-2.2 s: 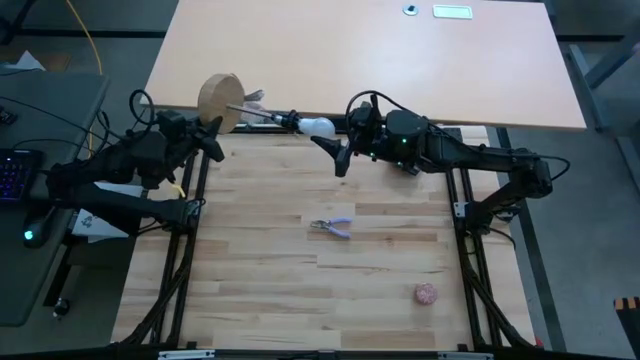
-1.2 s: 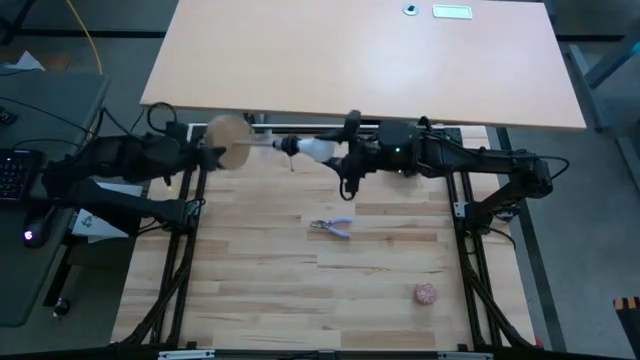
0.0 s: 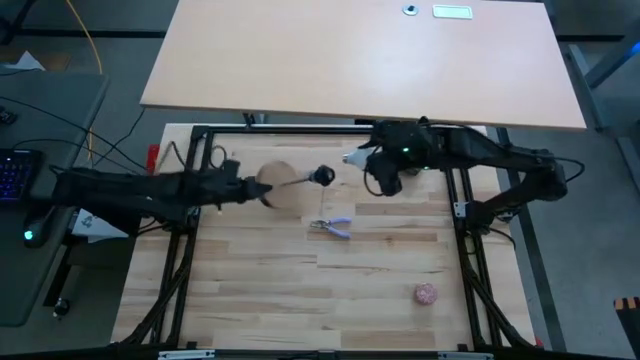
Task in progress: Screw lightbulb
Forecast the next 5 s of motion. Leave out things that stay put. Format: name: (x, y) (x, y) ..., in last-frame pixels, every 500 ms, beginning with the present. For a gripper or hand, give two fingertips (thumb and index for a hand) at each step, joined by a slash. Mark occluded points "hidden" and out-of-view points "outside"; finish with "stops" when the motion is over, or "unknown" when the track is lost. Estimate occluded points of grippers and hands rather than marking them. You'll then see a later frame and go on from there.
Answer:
lamp with round wooden base and black socket: (292, 183) (298, 153) (317, 162) (294, 181) (288, 186) (286, 195) stops
white lightbulb: (360, 158) (369, 147) (367, 146) (367, 148) (367, 151) (371, 165) (380, 202) (359, 204) (365, 208) (378, 210) (379, 213)
robot's left gripper: (266, 186)/(270, 186) (289, 151)/(287, 148) (302, 168)/(303, 166) (277, 191)/(279, 188) (276, 205)/(283, 197) (273, 215)/(278, 206) (272, 185)/(265, 182) (260, 162)/(249, 159) (258, 156)/(247, 155) (259, 162)/(253, 166) (246, 160)/(250, 174)
robot's right gripper: (360, 167)/(357, 149) (370, 156)/(372, 137) (368, 155)/(370, 136) (368, 156)/(370, 136) (368, 158)/(370, 139) (371, 166)/(372, 147) (385, 220)/(384, 205) (357, 207)/(365, 195) (357, 213)/(364, 197) (354, 214)/(359, 195) (359, 194)/(362, 176)

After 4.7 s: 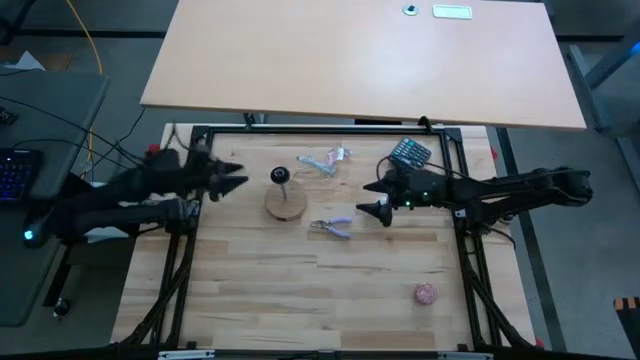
robot's left gripper: (247, 168)/(250, 178) (255, 172)/(258, 185) (258, 192)/(260, 206) (257, 199)/(261, 214) (258, 200)/(261, 215) (258, 200)/(261, 215) (258, 200)/(261, 215) (256, 195)/(258, 209) (254, 191)/(255, 206) (252, 187)/(250, 202) (252, 187)/(250, 202)
robot's right gripper: (356, 206)/(362, 189) (360, 191)/(364, 174) (360, 189)/(364, 172) (371, 209)/(367, 187) (375, 203)/(373, 177) (389, 224)/(381, 200) (392, 239)/(391, 222) (407, 226)/(399, 205) stops

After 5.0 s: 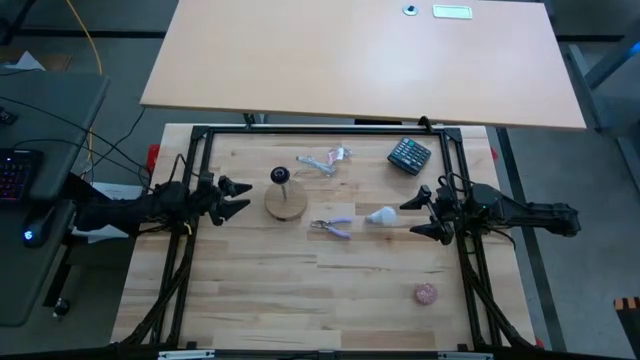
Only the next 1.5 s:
human hand: outside (23, 243)/(44, 235) (24, 228)/(45, 223) (26, 214)/(47, 210)

